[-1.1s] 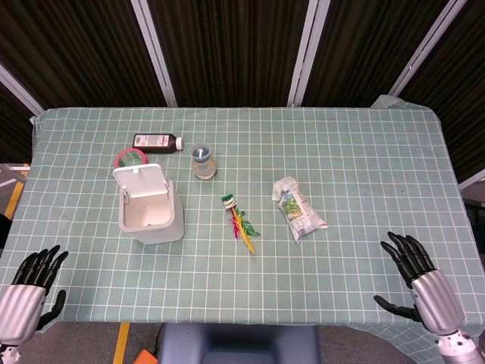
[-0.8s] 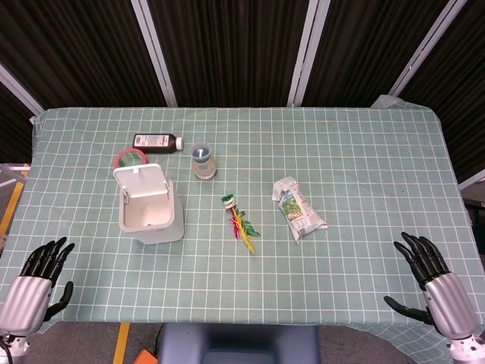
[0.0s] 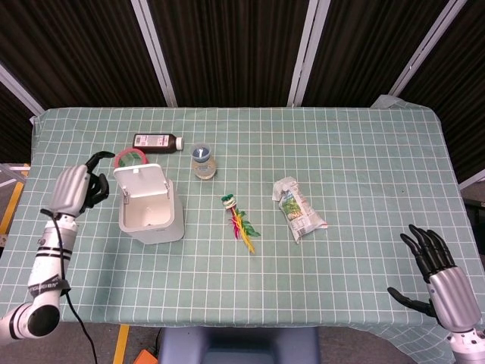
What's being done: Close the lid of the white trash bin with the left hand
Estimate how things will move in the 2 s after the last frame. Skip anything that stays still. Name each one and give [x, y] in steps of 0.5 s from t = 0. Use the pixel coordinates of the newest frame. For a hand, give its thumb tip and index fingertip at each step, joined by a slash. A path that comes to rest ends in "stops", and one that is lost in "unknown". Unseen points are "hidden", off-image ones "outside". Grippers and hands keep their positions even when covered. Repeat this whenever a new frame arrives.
left hand: [102, 175]/[114, 155] [128, 180]/[142, 166] [122, 218]/[138, 206] [115, 222]/[132, 201] [79, 250]/[88, 219]
right hand: [389, 289]/[402, 234] [389, 288]/[401, 233] [386, 293]/[399, 237] [384, 293]/[396, 237] [381, 294]/[390, 239]

